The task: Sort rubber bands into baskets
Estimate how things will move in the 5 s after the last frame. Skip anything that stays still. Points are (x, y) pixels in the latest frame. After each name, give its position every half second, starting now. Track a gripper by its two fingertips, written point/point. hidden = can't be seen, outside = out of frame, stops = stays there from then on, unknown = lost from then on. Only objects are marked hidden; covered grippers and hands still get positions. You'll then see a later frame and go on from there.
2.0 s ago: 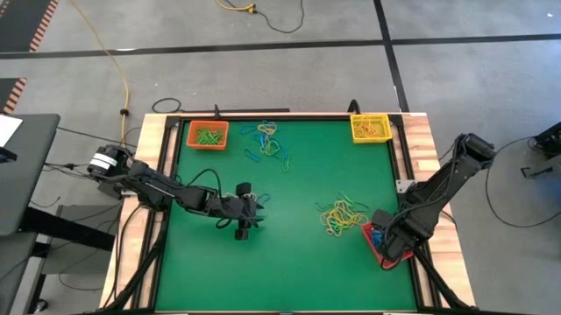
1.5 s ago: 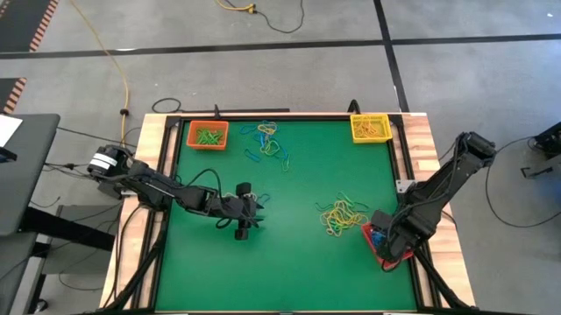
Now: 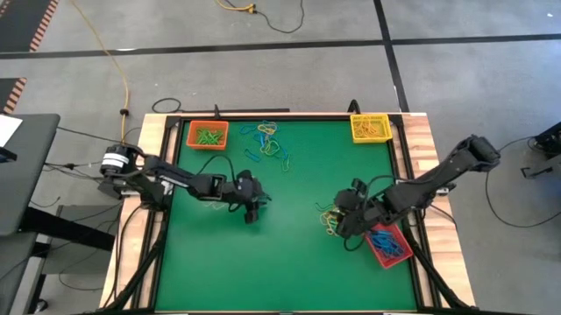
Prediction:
blue rubber band: (261, 199) hidden hidden hidden (284, 249) (285, 249) (284, 247) (288, 240) (295, 236) stops
robot's left gripper: (264, 194)/(266, 202) (267, 198)/(268, 204) (274, 201)/(274, 201) (285, 231)/(285, 231) (283, 252)/(283, 252) (284, 251)/(284, 251) (284, 250)/(284, 250) (285, 242)/(282, 247) (280, 234)/(276, 241) (271, 234)/(267, 241) (269, 233)/(266, 240)
robot's right gripper: (329, 212)/(334, 200) (325, 216)/(329, 204) (321, 218)/(325, 206) (303, 220)/(305, 206) (296, 237)/(293, 222) (285, 250)/(281, 235) (282, 243)/(282, 242) (290, 235)/(290, 235) (307, 234)/(307, 231) (298, 239)/(297, 225) (295, 236)/(294, 231)

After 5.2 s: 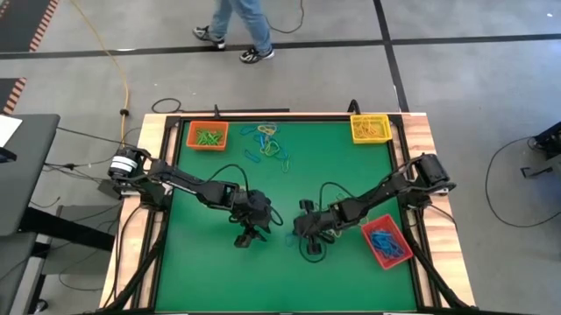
blue rubber band: (293, 239) (312, 236) hidden (380, 240) (382, 242) (382, 242) (382, 242) hidden hidden hidden (382, 242)
robot's left gripper: (269, 233)/(266, 240) (270, 229)/(267, 237) (271, 228)/(268, 235) (271, 226)/(268, 234) (271, 220)/(270, 228) (266, 199)/(266, 207) (246, 174)/(248, 182) (235, 185)/(238, 191) (234, 184)/(237, 190) (239, 186)/(240, 188) (241, 179)/(241, 179)
robot's right gripper: (295, 236)/(295, 235) (315, 231)/(315, 230) (352, 226)/(352, 226) (388, 231)/(388, 231) (391, 236)/(392, 234) (386, 238)/(391, 228) (353, 224)/(358, 211) (335, 213)/(341, 199) (335, 213)/(340, 200) stops

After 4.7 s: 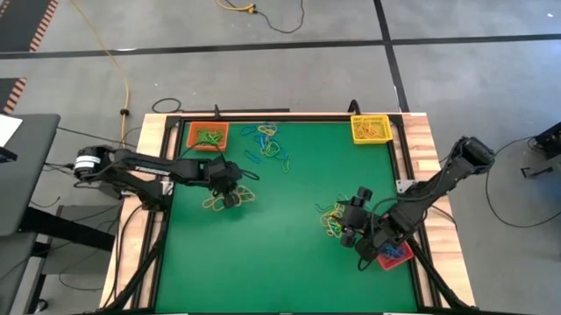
blue rubber band: (242, 192) (243, 184) (252, 189) (256, 192) (256, 195) (257, 197) (267, 200) (290, 208) (340, 222) (361, 231) (375, 238)
robot's left gripper: (237, 185)/(237, 185) (242, 173)/(242, 173) (250, 181)/(250, 181) (253, 185)/(253, 185) (252, 185)/(252, 185) (251, 185)/(251, 185) (247, 188)/(247, 189) (243, 190)/(245, 197) (247, 187)/(248, 194) stops
robot's right gripper: (332, 216)/(337, 202) (326, 215)/(331, 202) (298, 218)/(301, 203) (269, 203)/(272, 190) (256, 206)/(258, 195) (257, 201)/(257, 198) (262, 203)/(262, 202) (298, 212)/(298, 212) (349, 228)/(349, 228) (382, 244)/(382, 243) (391, 244)/(392, 243)

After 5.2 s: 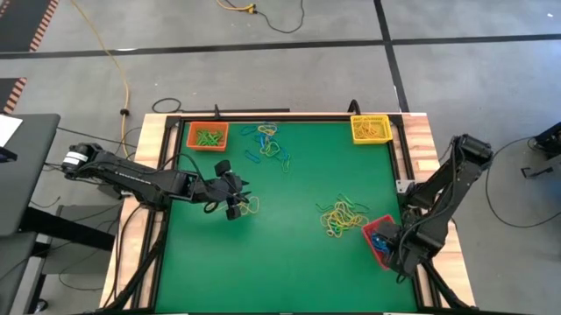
yellow rubber band: (248, 205) (248, 205) (248, 205) (248, 205) (248, 205) (249, 206) hidden hidden (284, 207) (290, 200) (301, 189)
robot's left gripper: (249, 184)/(251, 191) (249, 184)/(251, 191) (248, 185)/(249, 193) (250, 204)/(250, 210) (248, 205)/(249, 212) (250, 208)/(250, 209) (271, 206)/(271, 206) (279, 206)/(279, 206) (278, 206)/(278, 206) stops
robot's right gripper: (391, 243)/(393, 240) (391, 245)/(397, 234) (367, 236)/(372, 223) (341, 216)/(346, 202) (337, 207)/(343, 195) (330, 211)/(336, 198) (312, 216)/(315, 202) (294, 214)/(295, 200) (278, 215)/(279, 202) (278, 207)/(278, 206) (281, 201)/(282, 200)

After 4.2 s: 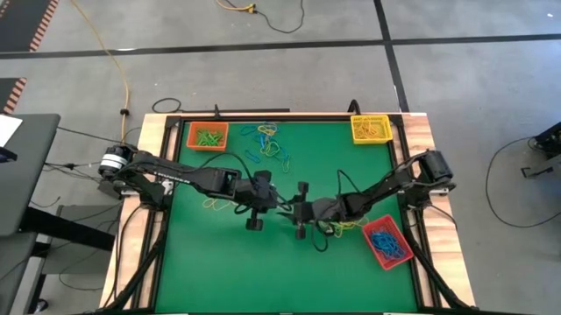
yellow rubber band: (284, 207) (295, 196) (305, 184) (316, 172) (340, 143) hidden hidden hidden hidden hidden (368, 130)
robot's left gripper: (275, 206)/(275, 206) (276, 208)/(276, 208) (272, 200)/(271, 208) (262, 203)/(262, 213) (266, 213)/(266, 223) (271, 228)/(269, 239) (272, 229)/(270, 240) (271, 229)/(269, 240) (271, 229)/(269, 240) (268, 215)/(268, 226) (249, 199)/(251, 209)
robot's right gripper: (277, 212)/(278, 204) (278, 207)/(278, 206) (289, 193)/(289, 193) (318, 167)/(318, 167) (346, 139)/(346, 138) (368, 124)/(368, 124) (367, 124)/(367, 123) (364, 130)/(369, 127) (358, 123)/(369, 118) (331, 148)/(338, 140) (309, 176)/(314, 166)

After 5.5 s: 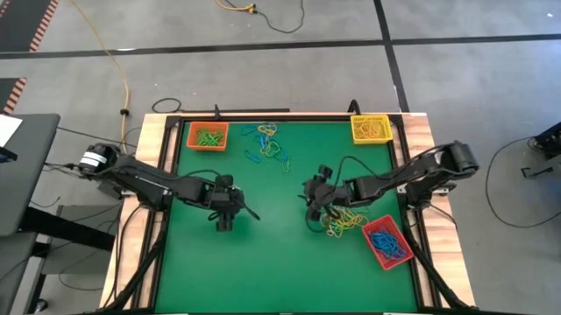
yellow rubber band: hidden hidden hidden hidden hidden hidden (271, 204) (271, 205) (272, 206) (279, 201) (298, 184)
robot's left gripper: (236, 200)/(237, 211) (235, 203)/(236, 210) (236, 202)/(236, 207) (238, 203)/(238, 207) (238, 205)/(238, 205) (253, 203)/(253, 203) (267, 203)/(267, 203) (273, 210)/(273, 210) (271, 211)/(271, 211) (265, 202)/(264, 208) (259, 205)/(258, 216)
robot's right gripper: (299, 196)/(302, 185) (296, 200)/(299, 188) (296, 200)/(299, 188) (296, 200)/(299, 188) (295, 199)/(298, 188) (293, 202)/(295, 190) (279, 211)/(280, 199) (269, 215)/(270, 202) (270, 210)/(270, 209) (274, 202)/(274, 202) (295, 180)/(295, 180)

